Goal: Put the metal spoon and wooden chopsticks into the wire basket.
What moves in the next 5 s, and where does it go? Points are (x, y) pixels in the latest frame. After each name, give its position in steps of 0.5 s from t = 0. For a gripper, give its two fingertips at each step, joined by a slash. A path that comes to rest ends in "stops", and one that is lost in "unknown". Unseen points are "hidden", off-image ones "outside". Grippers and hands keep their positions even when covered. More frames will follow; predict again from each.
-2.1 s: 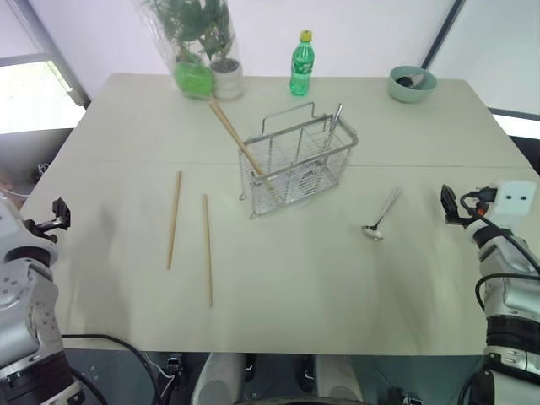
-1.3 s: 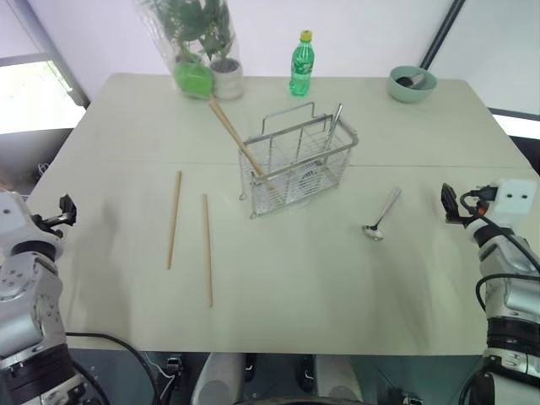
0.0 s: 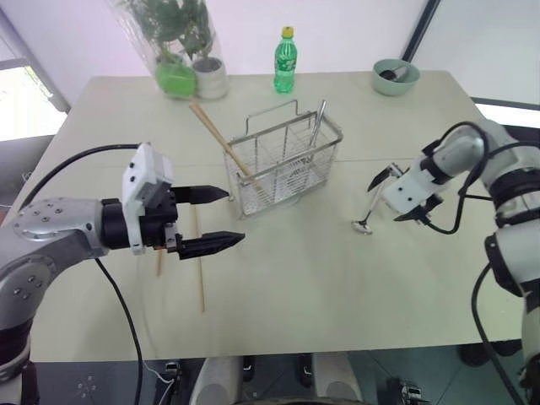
metal spoon: (370, 209) (370, 209) (368, 210) (367, 210) (364, 212) (337, 193) (319, 137) (317, 90) (305, 141) (307, 141) (315, 142)
left gripper: (246, 235)/(229, 194) (249, 234)/(230, 192) (249, 226)/(229, 185) (248, 212)/(228, 171) (251, 218)/(231, 177) (244, 200)/(222, 160) (239, 182)/(217, 142) (232, 156)/(207, 118) (195, 68)/(154, 46) (145, 138)/(139, 134) (181, 190)/(175, 187)
right gripper: (367, 192)/(393, 219) (358, 217)/(384, 230) (361, 221)/(373, 226) (360, 211)/(381, 220) (360, 210)/(373, 216) (335, 195)/(339, 201) (317, 141)/(317, 147) (317, 78)/(314, 85) (328, 51)/(316, 69) (336, 109)/(341, 139) (337, 124)/(340, 154)

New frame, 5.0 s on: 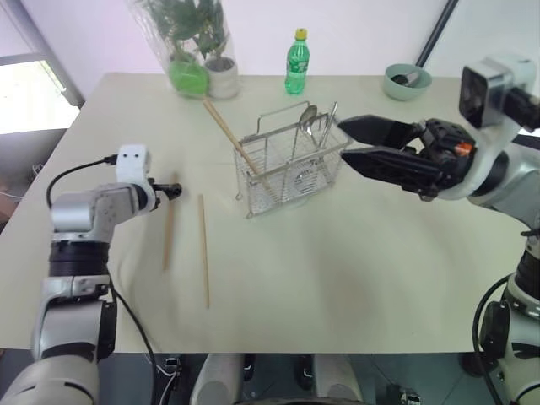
wooden chopstick: (170, 221) (168, 220) (155, 187) (180, 66) (256, 80) (265, 110) (262, 124) stops
wooden chopstick: (204, 251) (204, 251) (204, 251) (208, 250) hidden (209, 250) (209, 250) (210, 250) (206, 249) (180, 208) (183, 103)
left gripper: (181, 190)/(175, 187) (178, 183)/(169, 181) (161, 177)/(156, 175) outside (281, 5)/(265, 7) outside outside (219, 184)/(208, 182) (220, 205)/(203, 202) (183, 162)/(176, 159) (143, 100)/(136, 96)
right gripper: (337, 124)/(340, 154) (343, 118)/(343, 148) (347, 119)/(346, 148) (351, 121)/(347, 147) (360, 119)/(352, 142) (365, 116)/(357, 136) (362, 119)/(355, 138) (356, 127)/(349, 148) (354, 138)/(346, 161) (358, 133)/(350, 156) (361, 124)/(353, 145)

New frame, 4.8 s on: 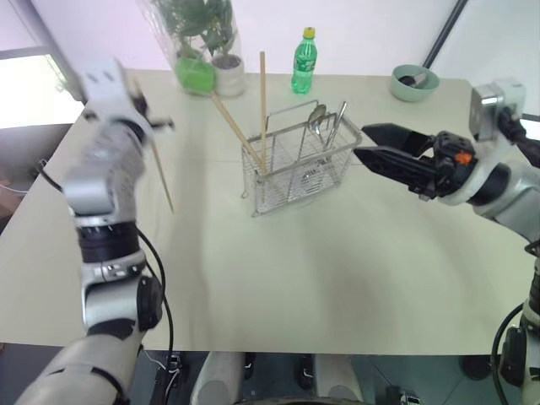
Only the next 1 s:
wooden chopstick: (154, 145) (226, 40) (270, 114)
left gripper: (143, 100)/(136, 96) outside (303, 4)/(269, 10)
right gripper: (361, 128)/(353, 150) (362, 118)/(354, 138) (368, 122)/(358, 140)

